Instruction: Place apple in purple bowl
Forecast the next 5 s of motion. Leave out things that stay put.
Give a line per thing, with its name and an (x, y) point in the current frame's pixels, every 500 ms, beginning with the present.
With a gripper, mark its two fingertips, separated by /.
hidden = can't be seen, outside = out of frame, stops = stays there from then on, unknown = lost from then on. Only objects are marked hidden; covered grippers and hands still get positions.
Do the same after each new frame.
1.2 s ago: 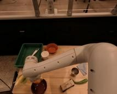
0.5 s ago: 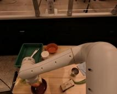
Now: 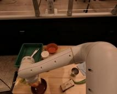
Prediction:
red apple: (35, 83) (41, 86) (40, 86) (39, 86) stops
robot gripper: (29, 84)/(41, 82) (18, 85)/(42, 81) (16, 85)/(42, 83) stops

